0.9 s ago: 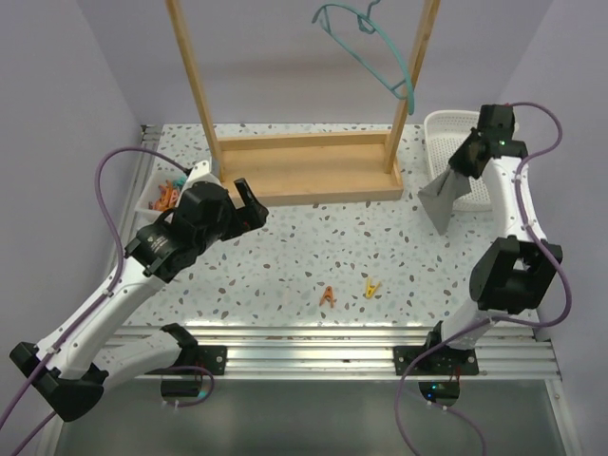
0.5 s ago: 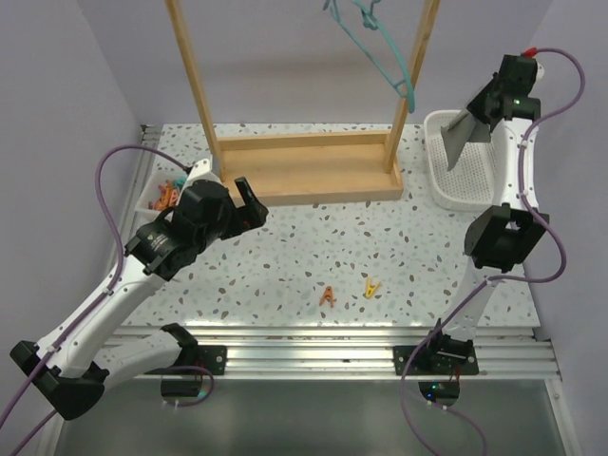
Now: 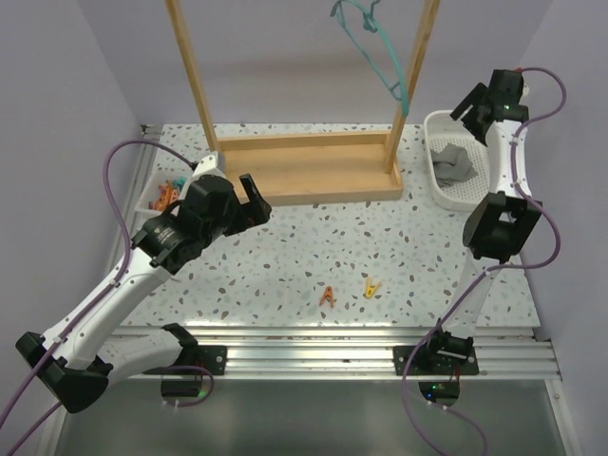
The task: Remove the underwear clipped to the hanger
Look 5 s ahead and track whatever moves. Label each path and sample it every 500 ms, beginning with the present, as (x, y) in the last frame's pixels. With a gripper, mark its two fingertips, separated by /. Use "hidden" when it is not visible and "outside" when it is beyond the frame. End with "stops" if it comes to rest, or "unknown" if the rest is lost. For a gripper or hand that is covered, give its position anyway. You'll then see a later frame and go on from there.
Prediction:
orange clothespin: (327, 296) (327, 296) (327, 296) (327, 296) (318, 296) (285, 281) (197, 225) (159, 180) hidden hidden (161, 194)
teal hanger: (372, 51) (364, 53) (367, 52) (366, 53) (363, 53) (360, 53) (362, 54) (360, 53) (364, 53) stops
robot's left gripper: (235, 218)/(269, 207) (254, 232)/(285, 227) (299, 278)/(328, 285) (317, 284)/(341, 291) (324, 291)/(330, 293) (292, 269)/(298, 269) (190, 217)/(196, 214) (146, 166)/(151, 163) (141, 175)/(157, 166) (194, 182)/(227, 174) (321, 255)/(353, 266)
robot's right gripper: (456, 119)/(477, 137) (409, 167)/(439, 182) (399, 230)/(434, 238) (400, 241)/(436, 248) (398, 242)/(433, 249) (399, 242)/(434, 248) (394, 243)/(428, 249) (387, 246)/(421, 251) (386, 246)/(420, 250) (394, 243)/(429, 248) (422, 223)/(460, 235)

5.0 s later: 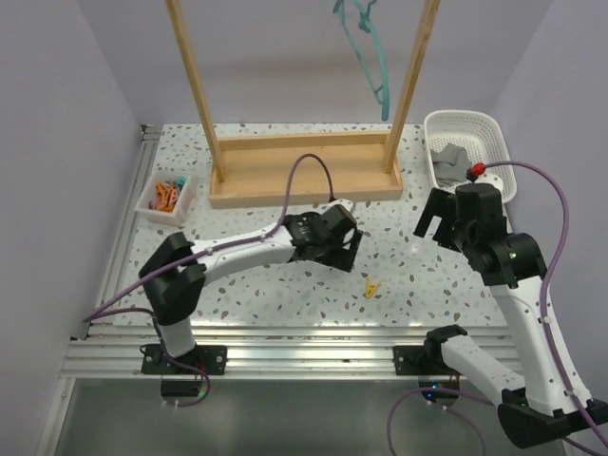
yellow clothespin: (371, 288) (371, 288) (371, 288) (371, 288) (366, 285) (340, 271) hidden (165, 191) (167, 193) hidden hidden
robot's left gripper: (317, 253)/(348, 264) (350, 273)/(381, 286) (359, 279)/(384, 292) (363, 282)/(379, 290) (360, 281)/(370, 286) (320, 257)/(329, 259) (195, 194)/(204, 192) (139, 174)/(152, 169) (136, 165)/(169, 152) (194, 164)/(225, 164) (212, 169)/(238, 174)
robot's right gripper: (421, 223)/(459, 236) (426, 229)/(465, 242) (427, 230)/(466, 243) (428, 230)/(467, 243) (428, 231)/(468, 243) (428, 231)/(468, 244) (419, 236)/(458, 248) (413, 237)/(450, 247) (409, 236)/(446, 245) (386, 217)/(420, 218) (394, 198)/(424, 184)

